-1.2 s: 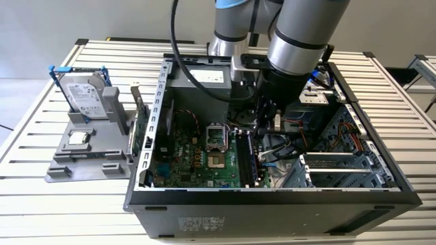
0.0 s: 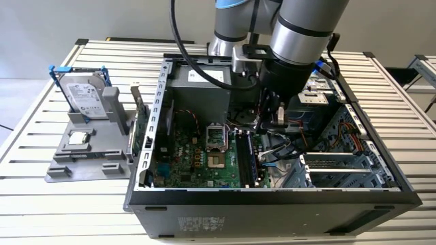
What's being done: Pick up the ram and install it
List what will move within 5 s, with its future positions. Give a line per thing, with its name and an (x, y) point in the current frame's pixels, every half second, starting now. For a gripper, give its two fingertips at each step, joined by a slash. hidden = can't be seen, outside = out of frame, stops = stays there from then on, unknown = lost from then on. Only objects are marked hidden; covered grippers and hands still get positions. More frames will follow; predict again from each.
gripper: (261, 131)/(261, 131) (262, 128)/(262, 128) (263, 125)/(263, 125) (264, 122)/(264, 122) (266, 118)/(266, 118) (267, 115)/(267, 115) (268, 112)/(268, 112) (269, 110)/(269, 110) (270, 107)/(270, 107) (271, 105)/(271, 105) (271, 103)/(271, 103)

